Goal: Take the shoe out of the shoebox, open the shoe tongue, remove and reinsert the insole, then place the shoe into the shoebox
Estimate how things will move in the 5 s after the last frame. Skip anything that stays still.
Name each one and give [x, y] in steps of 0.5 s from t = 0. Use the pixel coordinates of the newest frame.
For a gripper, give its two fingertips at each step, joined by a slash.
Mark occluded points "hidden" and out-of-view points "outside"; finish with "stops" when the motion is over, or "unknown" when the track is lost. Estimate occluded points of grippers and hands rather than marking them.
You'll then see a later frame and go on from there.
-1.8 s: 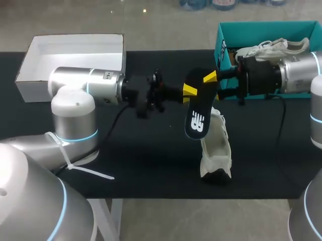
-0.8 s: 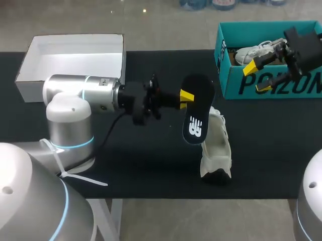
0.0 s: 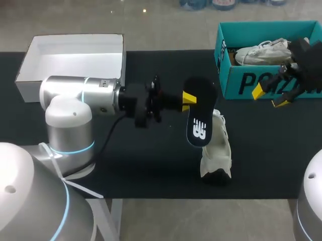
black insole with white logo: [201, 111] [202, 114] [202, 116] [203, 115] [203, 115] [203, 115] [204, 125] [206, 141] [210, 156] [216, 158] [216, 157]
robot's left gripper: [196, 102]/[196, 103] [197, 106]/[197, 107] [197, 107]/[197, 108] [198, 106]/[198, 107] [198, 106]/[198, 107] [198, 106]/[198, 107] [198, 106]/[198, 107] [200, 126]/[200, 128] [206, 147]/[206, 149] [211, 151]/[211, 152] [214, 152]/[213, 153]
robot's right gripper: [254, 97]/[271, 104] [272, 108]/[294, 109] [294, 104]/[319, 104] [296, 105]/outside stops

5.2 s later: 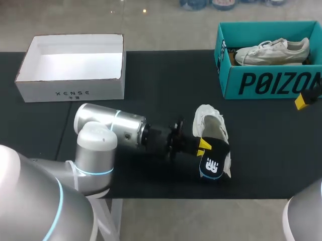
black insole with white logo: [215, 156] [214, 149] [213, 143] [216, 146] [219, 149] [217, 146] [215, 141] [213, 138] stops
robot's left gripper: [211, 150]/[211, 151] [211, 145]/[211, 146] [209, 140]/[208, 141] [212, 136]/[210, 140] [218, 142]/[215, 147] [218, 146]/[217, 147] [210, 142]/[210, 143] [218, 134]/[212, 141] [218, 136]/[204, 155] [212, 143]/[208, 148] [209, 142]/[208, 142]

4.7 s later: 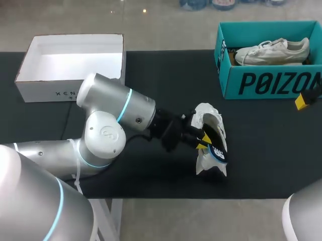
black insole with white logo: [213, 139] [213, 138] [213, 137] [213, 137] [212, 134] [214, 134] [214, 132] stops
robot's left gripper: [210, 144]/[208, 146] [208, 141]/[208, 141] [214, 136]/[206, 146] [211, 142]/[211, 142] [208, 140]/[208, 140] [215, 135]/[210, 141] [216, 142]/[215, 143] [215, 137]/[214, 137] [219, 133]/[211, 140] [215, 138]/[210, 143] [212, 138]/[211, 139]

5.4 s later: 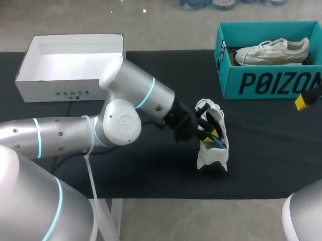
robot's left gripper: [216, 138]/[215, 139] [217, 129]/[202, 145] [212, 137]/[205, 143] [219, 128]/[196, 137] [219, 130]/[196, 136] [213, 142]/[210, 142] [210, 153]/[210, 153] [210, 147]/[210, 147] [209, 151]/[209, 151] [209, 136]/[209, 136] [212, 127]/[210, 127]

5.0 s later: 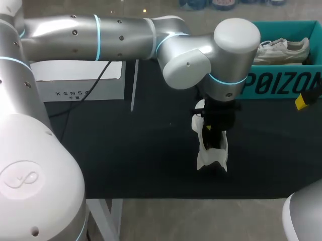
robot's left gripper: [212, 127]/[210, 127] [224, 131]/[203, 133] [225, 129]/[200, 133] [227, 116]/[202, 121] [216, 114]/[205, 116] [211, 130]/[211, 130] [208, 135]/[208, 135] [212, 130]/[198, 139] [212, 130]/[194, 144] [204, 141]/[196, 161] [211, 144]/[210, 166]

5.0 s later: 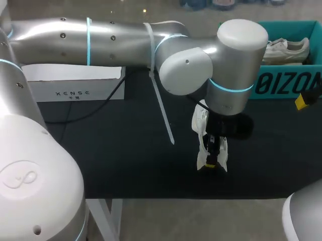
black insole with white logo: [211, 136] [211, 136] [211, 136] [207, 130] [202, 121] [184, 111] [177, 107] [177, 106] [147, 80] [110, 60] [79, 51]
white sneaker with black heel: [211, 137] [211, 137] [211, 137] [207, 131] [202, 121] [185, 110] [178, 105] [178, 105] [148, 78] [111, 58] [81, 50]
robot's left gripper: [211, 144]/[210, 166] [214, 148]/[213, 169] [214, 153]/[214, 166] [213, 158]/[213, 159] [199, 142]/[198, 144] [163, 124]/[161, 125] [151, 119]/[149, 120] [151, 119]/[149, 120] [119, 85]/[117, 86] [73, 59]/[70, 59] [37, 44]/[35, 44]

